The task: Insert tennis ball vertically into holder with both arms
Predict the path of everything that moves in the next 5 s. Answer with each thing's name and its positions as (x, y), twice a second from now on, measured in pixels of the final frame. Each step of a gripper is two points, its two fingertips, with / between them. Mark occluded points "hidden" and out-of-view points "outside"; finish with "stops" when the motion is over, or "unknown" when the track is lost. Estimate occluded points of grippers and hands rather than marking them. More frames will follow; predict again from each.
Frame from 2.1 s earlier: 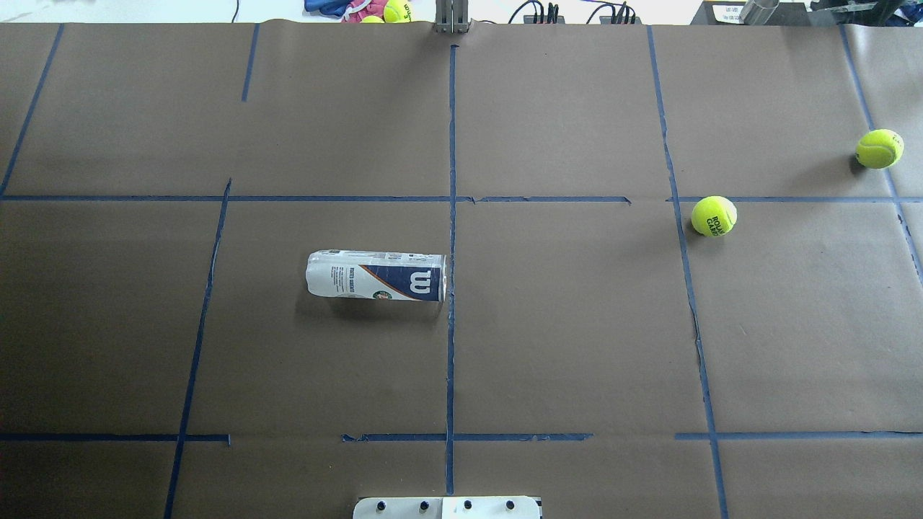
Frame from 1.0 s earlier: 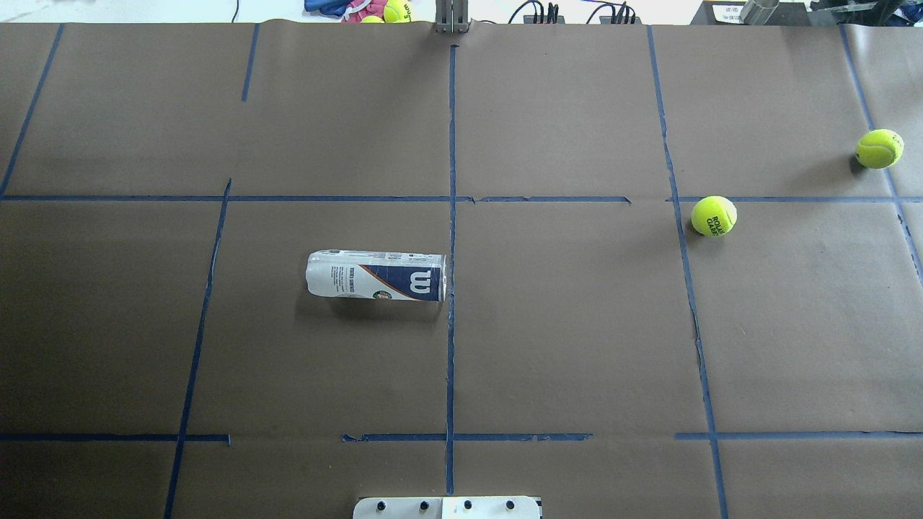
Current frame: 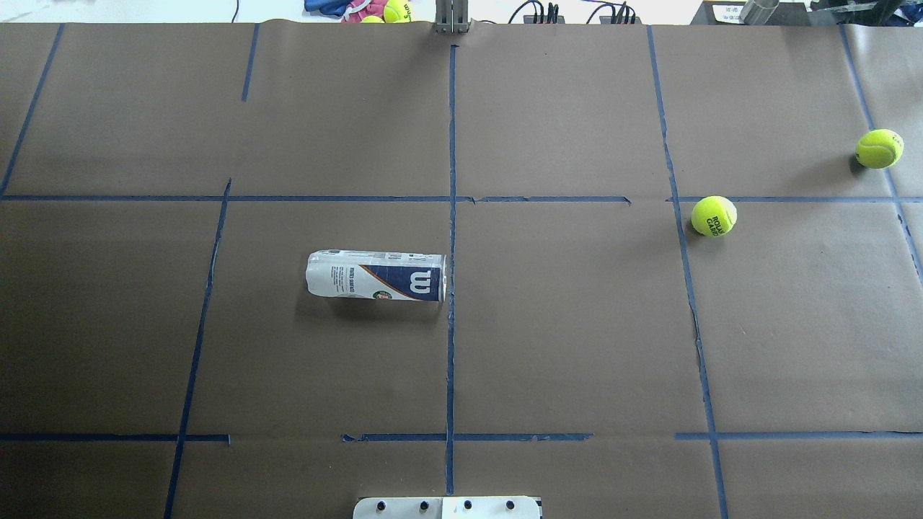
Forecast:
Wilson tennis ball can: (376, 275) (376, 275) (376, 275) (376, 275) (376, 275) (376, 275) hidden hidden (376, 275) (390, 269) (410, 261)
robot's left gripper: outside outside (38, 178)/(76, 209) (251, 202)/(276, 249) (364, 223)/(383, 276) (410, 244)/(416, 300) (424, 252)/(424, 308) (428, 254)/(427, 308) (426, 255)/(425, 308) (425, 258)/(424, 307) (426, 256)/(426, 294)

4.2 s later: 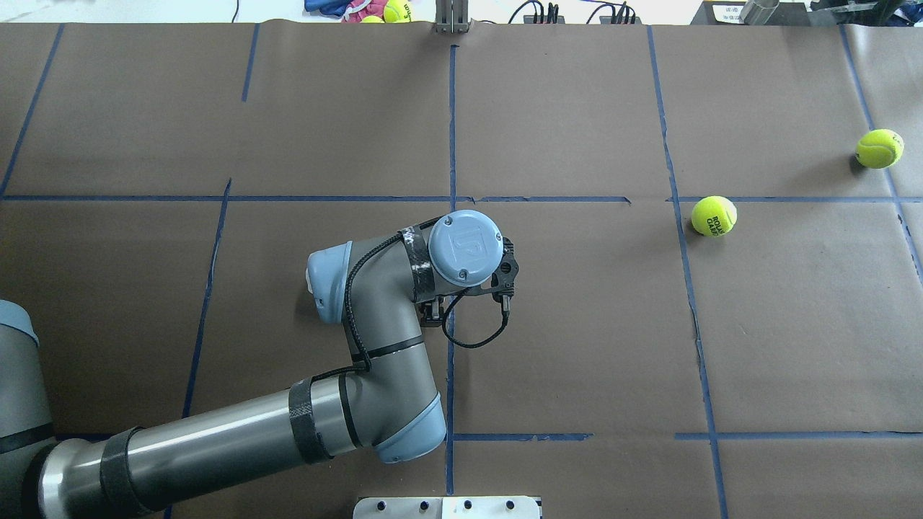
Wilson tennis ball can: (376, 275) (396, 267) (416, 258) (436, 249) (445, 246) (451, 244) (458, 241) (458, 245) (454, 251) stops
robot's left gripper: (426, 256)/(425, 308) (423, 259)/(422, 305) (436, 247)/(437, 285) (476, 199)/(492, 241) (475, 167)/(508, 201) (464, 180)/(499, 208) (456, 198)/(490, 226) (451, 208)/(486, 236) (447, 209)/(487, 243) stops
robot's right gripper: outside outside outside outside outside outside (868, 197)/(912, 186) (814, 183)/(862, 172) (760, 188)/(810, 178) (723, 215)/(772, 203) (699, 226)/(747, 210)

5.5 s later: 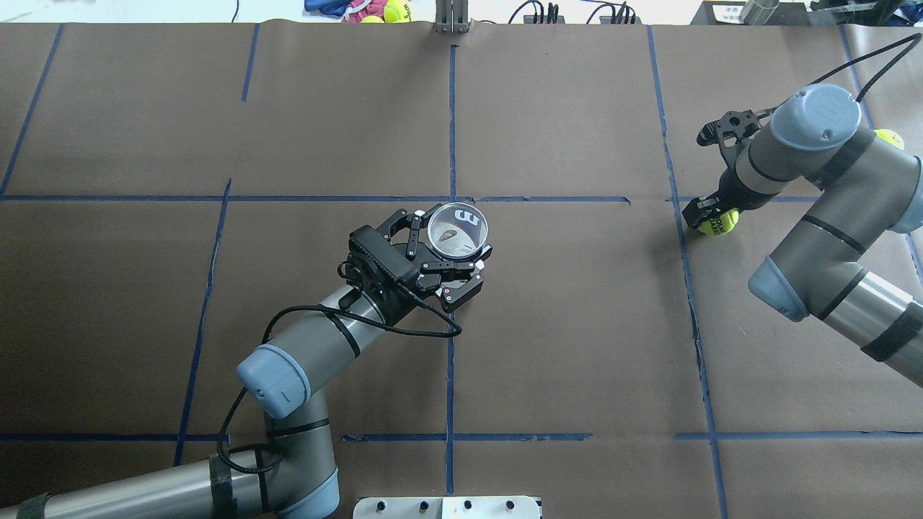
yellow tennis ball: (715, 216) (651, 207) (586, 199) (523, 199) (472, 226) (461, 229) (460, 245) (459, 259) stops
robot's right gripper: (692, 223)/(732, 209) (672, 204)/(707, 192) (596, 177)/(637, 172) (484, 195)/(530, 199) (443, 221)/(491, 225) (433, 217)/(481, 221) (429, 213)/(491, 218) (435, 209)/(502, 214) (553, 169)/(614, 170) (716, 133)/(775, 118) (822, 110)/(876, 89)

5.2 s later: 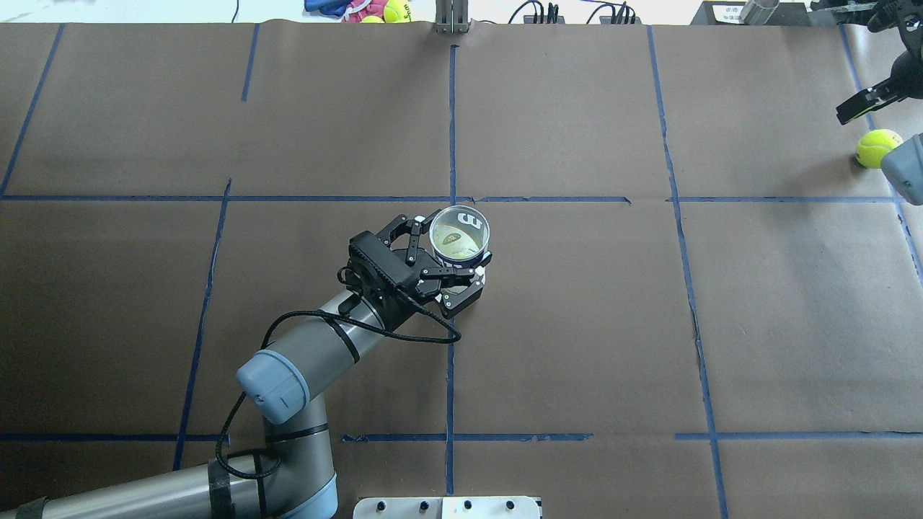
yellow tennis ball: (880, 148) (880, 148) (880, 148) (880, 148) (863, 133) (832, 105) (742, 118) (594, 179) (496, 221) (467, 233) (464, 236)
robot's right gripper: (840, 118)/(892, 97) (856, 140)/(904, 118) (857, 153)/(904, 130) (851, 164)/(896, 141) (851, 148)/(885, 131) (822, 104)/(859, 90) (726, 118)/(768, 111) (558, 175)/(601, 185) (461, 215)/(506, 231) (445, 221)/(490, 238) (443, 224)/(489, 240)

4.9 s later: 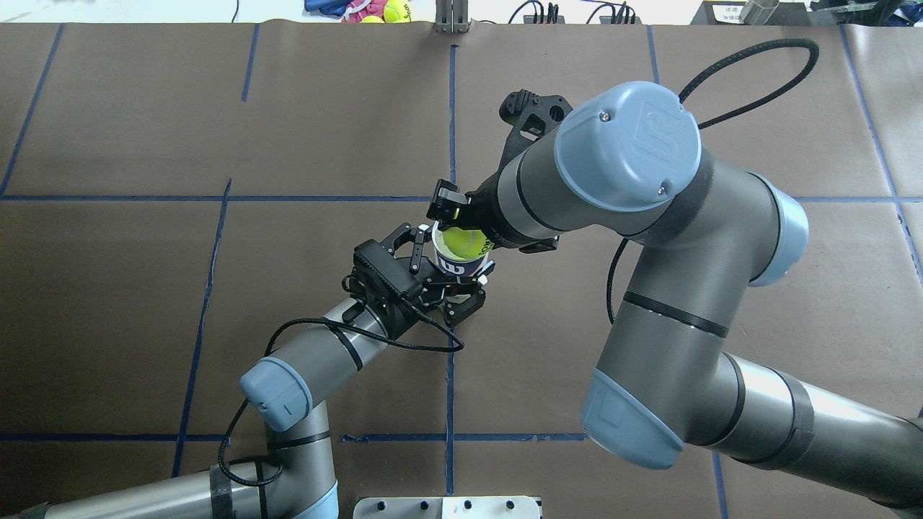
robot's left gripper: (449, 223)/(493, 261) (449, 224)/(493, 262) (450, 224)/(494, 262) (451, 223)/(495, 261) (462, 208)/(510, 249) (450, 156)/(504, 195) (382, 96)/(437, 125) (281, 78)/(329, 102) (160, 85)/(207, 103) outside/(36, 84) outside
robot's right gripper: (444, 224)/(489, 240) (438, 221)/(493, 240) (436, 220)/(494, 241) (443, 205)/(504, 228) (533, 138)/(594, 168) (621, 120)/(681, 145) (705, 122)/(766, 137) (780, 119)/(842, 121) (862, 121)/(921, 116) outside outside

